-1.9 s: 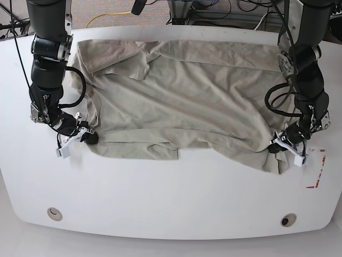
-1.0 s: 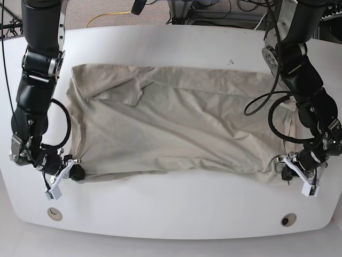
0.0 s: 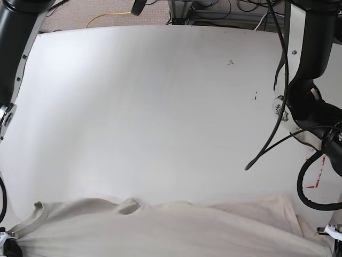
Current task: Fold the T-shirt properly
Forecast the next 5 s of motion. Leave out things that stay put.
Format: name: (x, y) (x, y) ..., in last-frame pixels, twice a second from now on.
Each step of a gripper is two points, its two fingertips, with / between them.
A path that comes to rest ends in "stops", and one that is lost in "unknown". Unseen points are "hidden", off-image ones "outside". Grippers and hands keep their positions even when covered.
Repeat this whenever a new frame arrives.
beige T-shirt: (174, 236) (158, 178) (176, 133) (176, 122) (173, 113) (172, 110) (171, 110) (170, 109) stops
robot's left gripper: outside (309, 210)/(308, 210) (301, 147)/(301, 147) (304, 105)/(303, 105) (303, 105)/(303, 105) (299, 109)/(299, 109) (294, 115)/(294, 115) (304, 122)/(286, 116) (294, 128)/(275, 121) (270, 110)/(255, 103) (274, 108)/(258, 101)
robot's right gripper: (20, 256)/(19, 256) (31, 186)/(31, 187) (59, 126)/(59, 126) (65, 93)/(64, 93) (67, 72)/(66, 72) (71, 66)/(70, 67) (71, 66)/(71, 66) (71, 65)/(70, 65) (70, 69)/(69, 69) (70, 69)/(48, 71) (68, 78)/(45, 82)

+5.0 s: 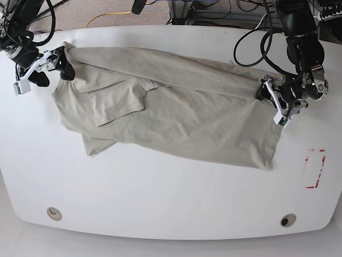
beige T-shirt: (171, 107) (173, 105) (182, 99) (183, 97) (186, 92) (187, 90) stops
robot's left gripper: (274, 108)/(258, 101) (274, 103)/(259, 96) (290, 92)/(275, 87) (291, 89)/(275, 84) (294, 80)/(278, 72) (297, 85)/(277, 74) (295, 99)/(274, 87) (329, 118)/(306, 112) (335, 130)/(317, 135) (316, 134)/(301, 143) (304, 139)/(288, 144)
robot's right gripper: (68, 78)/(45, 82) (91, 62)/(87, 63) (75, 56)/(70, 57) (58, 58)/(52, 60) (65, 84)/(55, 87) (71, 115)/(55, 115) (85, 133)/(72, 131) (102, 135)/(91, 133) (105, 132)/(103, 131) stops

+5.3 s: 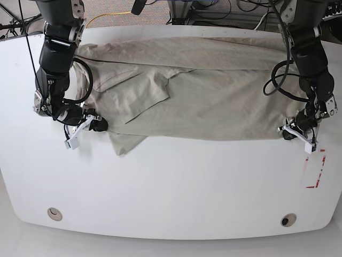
beige T-shirt: (188, 89) (186, 97) (179, 97) (176, 92) (176, 84) (177, 76) (177, 73) stops
robot's left gripper: (289, 141)/(288, 141) (289, 149)/(288, 149) (290, 147)/(289, 147) (286, 128)/(285, 128) (285, 122)/(284, 121) (288, 108)/(288, 108) (294, 111)/(277, 100) (295, 115)/(279, 105) (294, 115)/(279, 105) (294, 115)/(279, 104) (294, 108)/(279, 99)
robot's right gripper: (105, 131)/(103, 131) (101, 137)/(100, 137) (87, 145)/(86, 145) (77, 123)/(76, 123) (84, 95)/(83, 95) (83, 79)/(82, 80) (82, 92)/(58, 96) (92, 111)/(75, 110) (110, 115)/(93, 115) (106, 113)/(105, 113) (109, 111)/(109, 111)

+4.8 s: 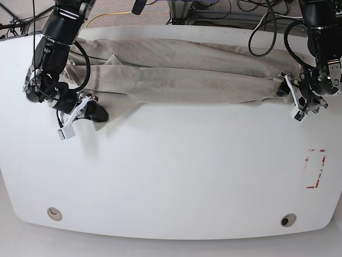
beige T-shirt: (177, 74) (180, 71) (182, 69) (182, 69) (181, 69) (181, 69) (179, 69) (179, 79) (181, 88) stops
robot's left gripper: (294, 109)/(279, 99) (294, 107)/(279, 98) (294, 107)/(279, 97) (294, 106)/(279, 97) (292, 106)/(277, 97) (280, 122)/(263, 111) (266, 95)/(250, 85) (284, 93)/(268, 86) (285, 112)/(270, 107) (303, 117)/(288, 114) (299, 104)/(286, 104)
robot's right gripper: (105, 120)/(104, 120) (113, 89)/(113, 90) (118, 66)/(117, 67) (97, 65)/(91, 69) (89, 71)/(82, 75) (121, 65)/(117, 67) (97, 64)/(93, 66) (93, 77)/(89, 78) (95, 86)/(91, 87) stops

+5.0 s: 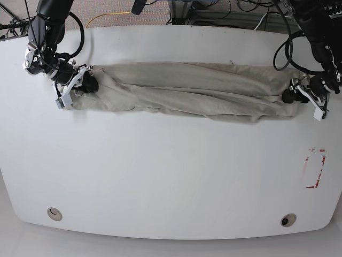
beige T-shirt: (182, 90) (181, 90) (180, 89) (167, 90) (155, 91) stops
robot's left gripper: (299, 104)/(286, 104) (281, 104)/(280, 104) (282, 109)/(281, 109) (239, 115)/(238, 114) (200, 120)/(199, 119) (191, 120)/(188, 117) (184, 130)/(170, 116) (226, 123)/(220, 119) (224, 104)/(220, 101) (226, 103)/(222, 101) (229, 103)/(225, 100)
robot's right gripper: (95, 87)/(91, 87) (95, 87)/(91, 87) (96, 87)/(92, 88) (96, 87)/(93, 88) (96, 87)/(93, 88) (96, 87)/(93, 88) (96, 87)/(93, 88) (96, 89)/(93, 89) (89, 93)/(74, 97) (51, 106)/(35, 100) (58, 98)/(46, 88)

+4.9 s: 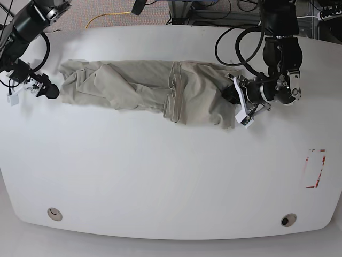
beige T-shirt: (153, 91) (153, 91) (153, 91) (150, 96) (149, 110) (150, 116) (151, 114) (150, 112) (157, 115) (168, 120) (171, 120)
robot's left gripper: (229, 103)/(225, 100) (229, 103)/(225, 100) (229, 103)/(225, 100) (229, 104)/(225, 101) (209, 115)/(205, 113) (187, 118)/(184, 117) (175, 115)/(171, 113) (175, 115)/(172, 113) (187, 123)/(174, 119) (206, 133)/(195, 130) (266, 151)/(258, 149)
robot's right gripper: (54, 97)/(41, 87) (84, 94)/(68, 89) (87, 86)/(76, 84) (76, 98)/(75, 98) (93, 125)/(91, 125) (122, 128)/(120, 129) (150, 127)/(148, 128) (168, 122)/(141, 140) (149, 136)/(119, 151) (141, 121)/(112, 136) (162, 115)/(135, 132)

